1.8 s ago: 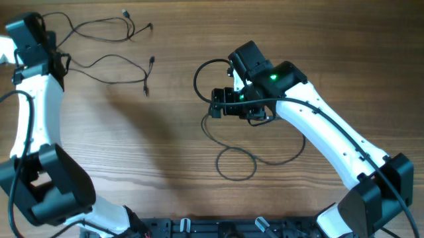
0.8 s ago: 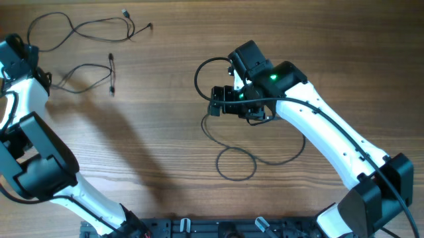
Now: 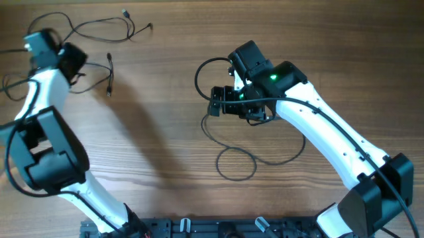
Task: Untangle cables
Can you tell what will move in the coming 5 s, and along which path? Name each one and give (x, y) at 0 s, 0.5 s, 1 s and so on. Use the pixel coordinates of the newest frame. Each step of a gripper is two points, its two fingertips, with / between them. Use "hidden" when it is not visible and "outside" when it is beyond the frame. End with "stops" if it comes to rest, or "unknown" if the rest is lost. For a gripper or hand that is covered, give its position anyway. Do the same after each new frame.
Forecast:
thin black cable: (61, 80) (61, 80) (61, 80) (65, 80) (69, 80) (73, 79) stops
robot's left gripper: (78, 57)/(79, 55) (87, 65)/(97, 55) (93, 68)/(98, 62) (107, 73)/(107, 72) (124, 69)/(124, 69) (113, 54)/(113, 54) (144, 78)/(149, 72) (188, 125)/(220, 118) (203, 137)/(232, 130) (212, 139)/(225, 133) (214, 145)/(228, 139)
robot's right gripper: (209, 110)/(241, 114) (212, 108)/(244, 111) (212, 107)/(244, 113) (212, 110)/(244, 117) (212, 110)/(244, 117) (212, 111)/(245, 118) (222, 110)/(254, 116) (281, 104)/(316, 116) (284, 109)/(320, 121) stops

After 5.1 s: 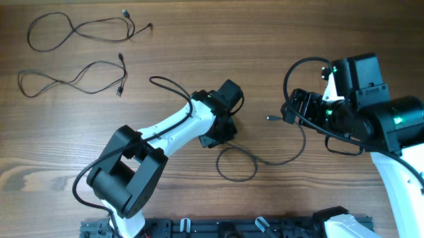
thicker dark USB cable: (252, 148) (258, 133) (269, 105) (273, 90) (269, 90) (267, 93) (270, 98) (272, 103) (269, 105) (265, 107) (262, 109)
robot's left gripper: (218, 142)/(226, 139) (234, 122)/(234, 122) (242, 46)/(242, 46) (249, 25)/(249, 25) (239, 30)/(239, 30) (198, 54)/(198, 51) (206, 72)/(209, 67) (222, 68)/(236, 72) (231, 70)/(245, 85) (233, 80)/(245, 94) (240, 78)/(250, 92)
robot's right gripper: (283, 109)/(319, 121) (283, 109)/(319, 122) (270, 107)/(304, 115) (240, 94)/(267, 97) (246, 91)/(246, 91) (263, 96)/(263, 96) (266, 88)/(266, 88) (267, 74)/(267, 75) (254, 78)/(254, 78) (252, 78)/(252, 79) (259, 78)/(259, 78)

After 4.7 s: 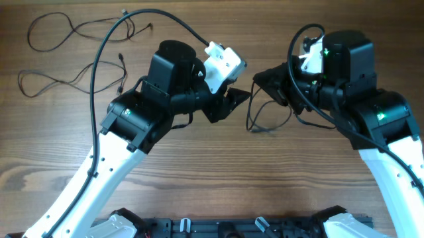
thicker dark USB cable: (264, 110) (261, 108) (257, 107) (255, 107) (248, 93) (237, 83) (238, 96) (242, 109) (246, 116) (246, 106) (246, 105)
robot's left gripper: (237, 80)/(249, 95) (239, 85)/(249, 98) (242, 95)/(249, 105) (245, 96)/(245, 96) (249, 75)/(249, 75) (234, 39)/(234, 39) (240, 71)/(240, 71) (248, 76)/(248, 76) (254, 88)/(254, 88) (240, 79)/(244, 81) (239, 80)/(239, 81)
robot's right gripper: (256, 78)/(256, 79) (258, 74)/(258, 75) (252, 74)/(252, 74) (256, 81)/(257, 82) (274, 81)/(293, 111) (282, 85)/(305, 117) (250, 66)/(275, 86) (244, 90)/(275, 80) (250, 73)/(261, 68) (256, 75)/(256, 75) (256, 74)/(256, 74)

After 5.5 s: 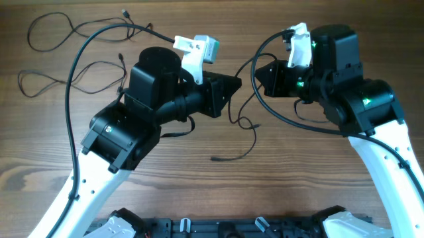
thicker dark USB cable: (246, 105) (247, 101) (244, 99) (239, 104) (238, 112) (239, 116) (240, 116) (242, 114) (243, 114) (242, 114) (243, 110)
robot's left gripper: (240, 82)/(240, 82) (245, 72)/(245, 72) (241, 67)/(241, 67) (238, 75)/(238, 75) (241, 79)/(242, 79) (248, 82)/(248, 82) (240, 90)/(245, 90) (236, 94)/(247, 98) (240, 101)/(250, 108) (244, 99)/(252, 104) (253, 101)/(253, 101)
robot's right gripper: (258, 73)/(258, 73) (266, 84)/(270, 84) (273, 93)/(281, 95) (249, 79)/(267, 78) (244, 74)/(268, 65) (252, 67)/(252, 66) (252, 67)/(252, 66) (252, 66)/(252, 66) (253, 67)/(254, 67) (253, 68)/(253, 68) (255, 71)/(255, 71)

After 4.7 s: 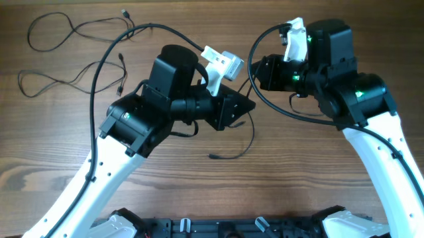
thicker dark USB cable: (242, 114) (244, 107) (245, 99) (235, 98) (202, 81) (194, 93) (173, 99) (147, 103) (121, 108) (97, 114) (81, 118)
robot's left gripper: (249, 102)/(253, 105) (255, 93)/(255, 93) (243, 84)/(243, 84) (235, 77)/(235, 77) (190, 45)/(190, 45) (187, 55)/(187, 55) (184, 69)/(184, 69) (129, 71)/(129, 71) (68, 84)/(68, 84) (30, 95)/(30, 95) (8, 104)/(8, 104)
robot's right gripper: (253, 68)/(253, 68) (260, 79)/(260, 79) (253, 85)/(282, 92) (253, 87)/(284, 93) stops

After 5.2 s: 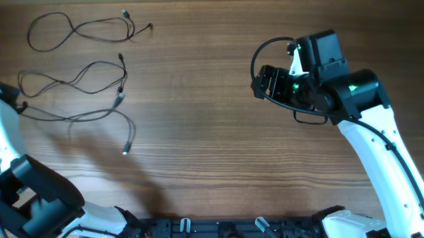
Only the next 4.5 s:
thicker dark USB cable: (74, 119) (64, 122) (64, 125) (61, 125) (61, 125) (61, 126) (60, 127) (60, 130) (60, 136) (60, 136)
robot's left gripper: outside outside outside (66, 79)/(66, 79) (82, 101)/(82, 101) (90, 105)/(90, 105) (99, 113)/(99, 113) (100, 122)/(100, 122) (87, 119)/(87, 119) (99, 97)/(101, 94)
robot's right gripper: (254, 84)/(286, 94) (251, 85)/(283, 95) (250, 85)/(282, 95) (248, 86)/(280, 97) (247, 86)/(278, 98) (247, 85)/(278, 98) (246, 85)/(277, 97) (246, 85)/(276, 97) (245, 86)/(276, 98) (244, 90)/(275, 102)

